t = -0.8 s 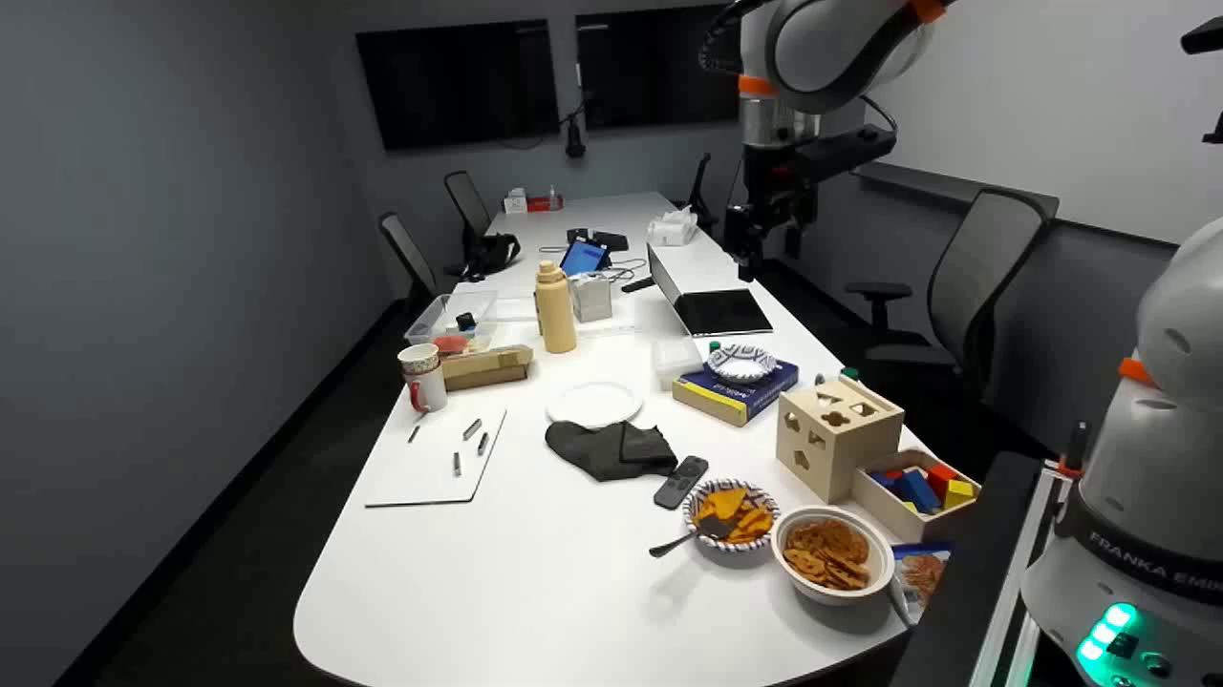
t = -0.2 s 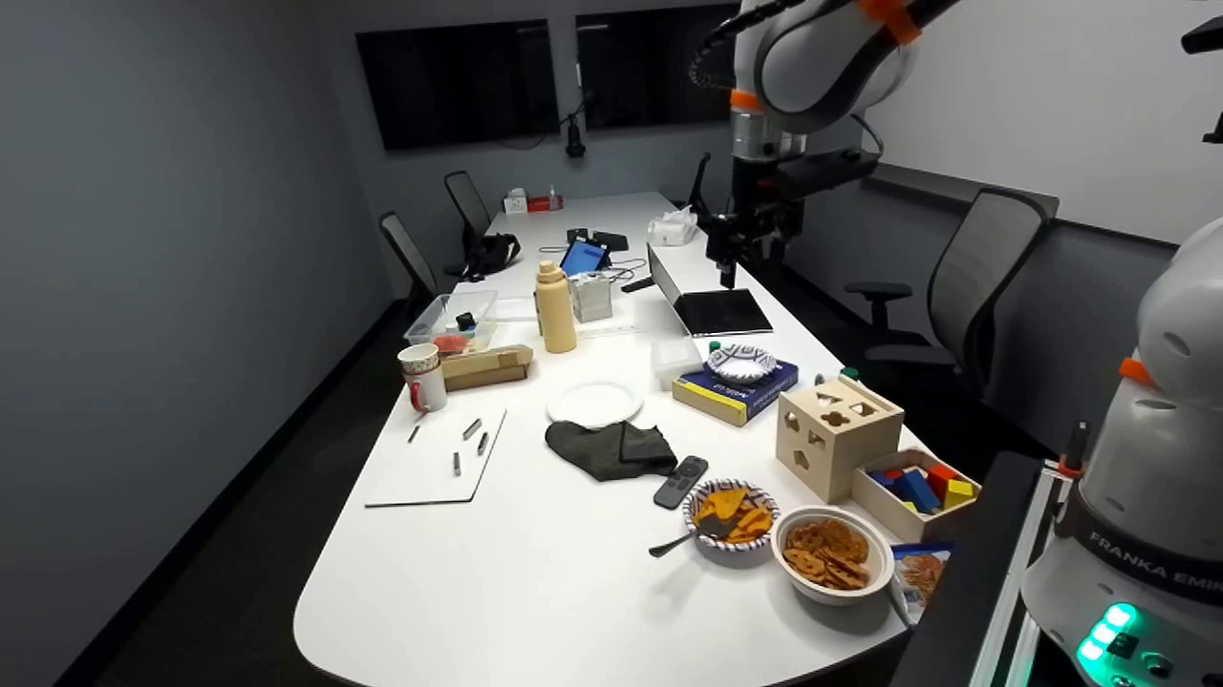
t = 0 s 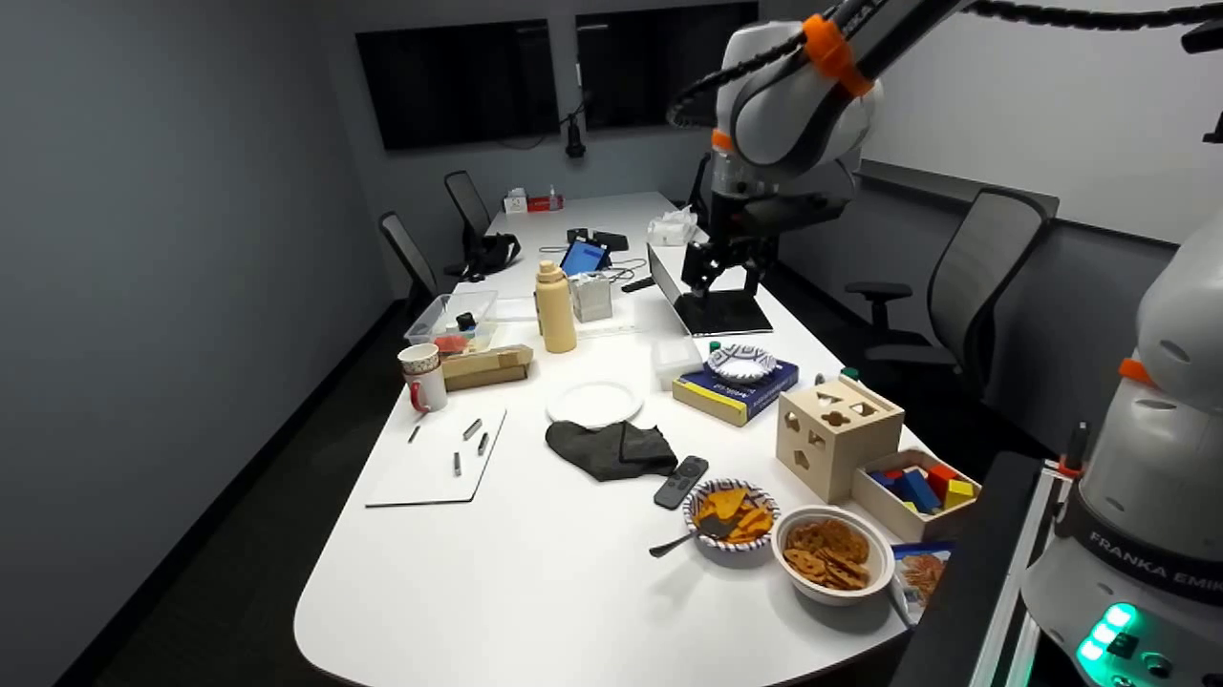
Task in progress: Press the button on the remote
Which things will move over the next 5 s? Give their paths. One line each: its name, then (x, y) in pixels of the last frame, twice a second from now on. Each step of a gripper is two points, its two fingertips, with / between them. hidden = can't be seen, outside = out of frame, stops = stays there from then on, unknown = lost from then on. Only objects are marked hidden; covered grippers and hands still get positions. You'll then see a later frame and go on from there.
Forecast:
gripper: (747, 295)/(702, 310) (712, 364)/(671, 373) (690, 411)/(675, 413) (682, 435)/(681, 435) (689, 450)/(689, 450) (691, 462)/(690, 462) (692, 470)/(692, 470) (688, 470)/(687, 470) (687, 470)/(686, 470) (683, 464)/(682, 464) (674, 435)/(673, 435)

